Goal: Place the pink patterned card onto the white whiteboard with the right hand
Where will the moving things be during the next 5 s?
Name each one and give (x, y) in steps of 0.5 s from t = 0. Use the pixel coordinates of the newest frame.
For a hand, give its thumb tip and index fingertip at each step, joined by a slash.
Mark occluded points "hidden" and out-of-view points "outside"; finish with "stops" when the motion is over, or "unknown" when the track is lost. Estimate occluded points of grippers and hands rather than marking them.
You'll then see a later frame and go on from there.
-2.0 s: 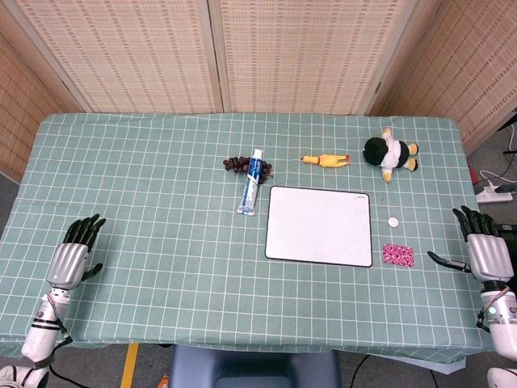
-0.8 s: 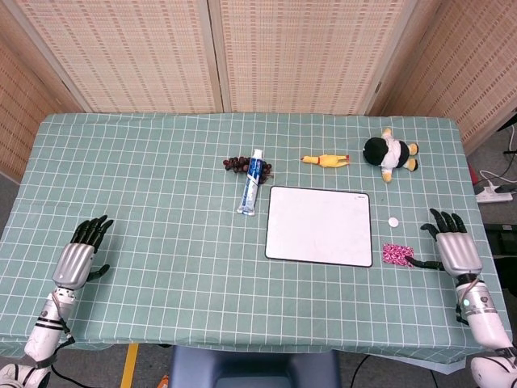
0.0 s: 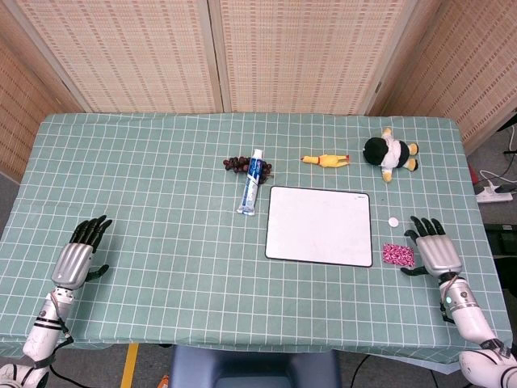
pink patterned card: (398, 255) (398, 255) (398, 255) (398, 255) (398, 255) (398, 255) (398, 257) (378, 238) (338, 224) (327, 223) (327, 223)
right robot hand: (402, 269)/(405, 234) (410, 270)/(403, 235) (407, 269)/(403, 239) (407, 269)/(404, 241) (406, 268)/(405, 243) (407, 269)/(406, 244) (408, 269)/(407, 247) (389, 250)/(387, 226) (348, 236)/(347, 215) (346, 232)/(342, 204) (376, 231)/(374, 200)

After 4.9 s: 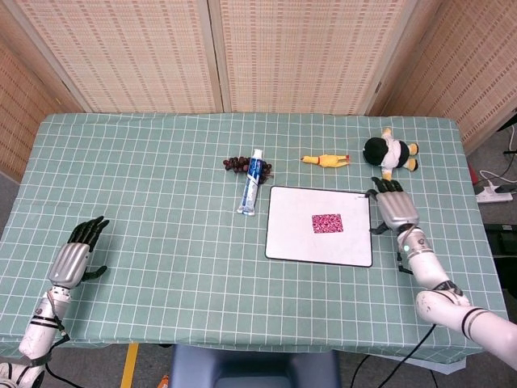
white round magnet: hidden (393, 222) (393, 222) (393, 222) (393, 222) (393, 222) (393, 222) (393, 222) (392, 222) (368, 219) (337, 221)
right robot hand: (371, 230)/(366, 196) (396, 231)/(404, 215) (400, 232)/(404, 214) (402, 232)/(402, 212) (398, 232)/(397, 212) (397, 231)/(396, 213) (397, 230)/(396, 214) (395, 230)/(394, 216) (393, 229)/(393, 216) (369, 225)/(368, 213) (340, 228)/(337, 215)

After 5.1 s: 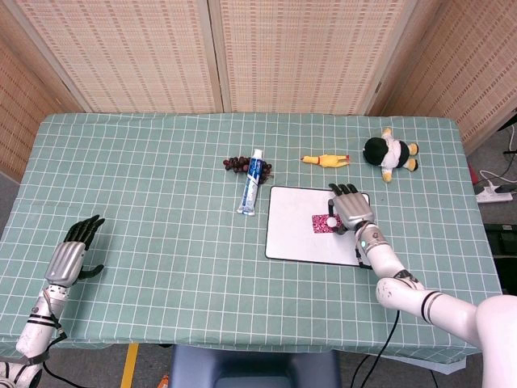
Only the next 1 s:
right robot hand: (334, 229)/(331, 216) (334, 228)/(330, 215) (342, 226)/(332, 179)

